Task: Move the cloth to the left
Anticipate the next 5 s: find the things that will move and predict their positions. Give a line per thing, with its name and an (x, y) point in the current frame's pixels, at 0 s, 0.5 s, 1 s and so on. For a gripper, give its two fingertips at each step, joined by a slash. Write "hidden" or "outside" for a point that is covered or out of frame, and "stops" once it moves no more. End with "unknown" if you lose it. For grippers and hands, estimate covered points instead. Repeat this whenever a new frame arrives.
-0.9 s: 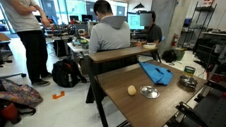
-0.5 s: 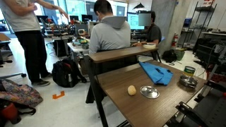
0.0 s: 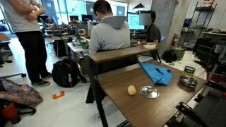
gripper: outside outside outside/(224, 40) (224, 46)/(211, 46) (224, 46)/(211, 46) (224, 46)/(211, 46) (213, 44)/(199, 45) (187, 41)/(175, 44) (174, 50)/(164, 53) (167, 62)/(158, 65) (165, 68)/(157, 70)

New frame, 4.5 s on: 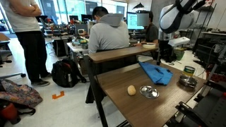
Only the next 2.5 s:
blue cloth: (157, 73) (157, 73) (157, 73) (153, 74) (146, 77) (141, 79)
gripper: (167, 62)/(159, 65) (165, 68)/(157, 70) (164, 69)/(156, 71) (161, 72)/(153, 75) (154, 73)/(146, 77) (142, 78)/(135, 83)

